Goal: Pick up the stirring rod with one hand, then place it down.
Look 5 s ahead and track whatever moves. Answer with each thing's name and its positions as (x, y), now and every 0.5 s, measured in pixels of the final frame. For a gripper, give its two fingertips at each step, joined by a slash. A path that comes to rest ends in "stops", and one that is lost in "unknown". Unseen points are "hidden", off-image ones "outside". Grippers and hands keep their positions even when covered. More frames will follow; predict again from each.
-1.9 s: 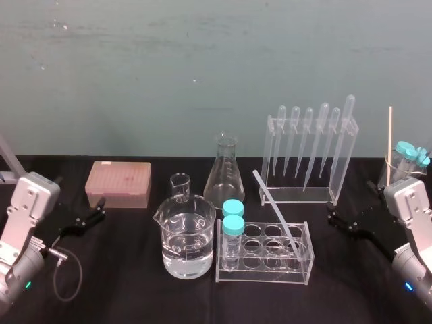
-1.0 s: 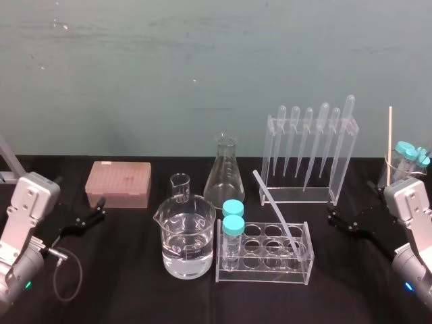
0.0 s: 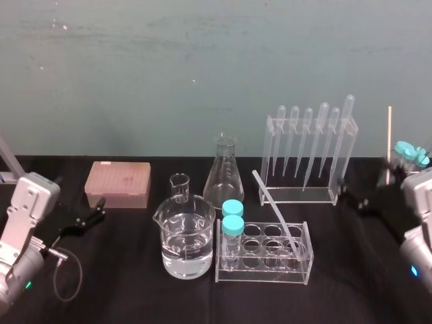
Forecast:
translucent white stirring rod: (278, 215) (278, 215) (278, 215) (278, 215) (278, 215) (279, 215) (280, 214) (290, 179) (302, 136) (303, 141) (304, 145)
robot's right gripper: (339, 169)/(380, 152) (273, 135)/(310, 107) (243, 186)/(273, 163) (246, 192)/(275, 172) (247, 191)/(274, 172) (253, 186)/(268, 176) (261, 183)/(264, 181) (276, 128)/(279, 126) (300, 105)/(303, 103) (302, 117)/(305, 115) (301, 116)/(305, 114)

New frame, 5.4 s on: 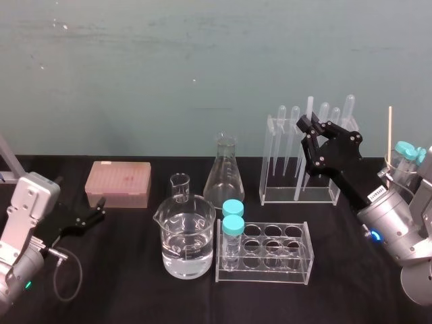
translucent white stirring rod: (304, 148) (304, 148) (304, 148) (304, 148) (304, 148) (304, 148) (304, 148) (304, 150) (302, 160) (295, 176) (289, 192)
robot's right gripper: (301, 116)/(304, 114) (301, 116)/(304, 114) (301, 116)/(304, 114) (301, 116)/(304, 114) (301, 116)/(304, 114) (301, 116)/(305, 114) (301, 116)/(304, 114) (301, 116)/(304, 114) (297, 129)/(300, 127) (286, 148)/(289, 146) (278, 163)/(280, 161)

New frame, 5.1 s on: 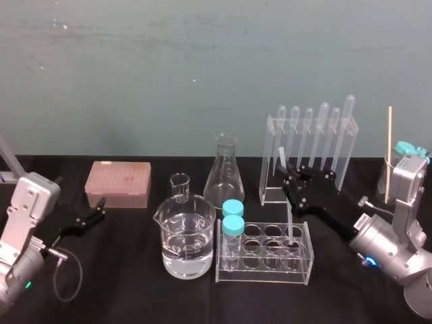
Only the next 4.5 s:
translucent white stirring rod: (288, 196) (285, 209) (285, 209) (283, 212) stops
robot's right gripper: (277, 166)/(279, 164) (271, 181)/(274, 179) (272, 181)/(274, 178) (268, 181)/(275, 174) (260, 187)/(280, 168) (278, 155)/(310, 131) (321, 161)/(357, 150) (320, 184)/(354, 176) stops

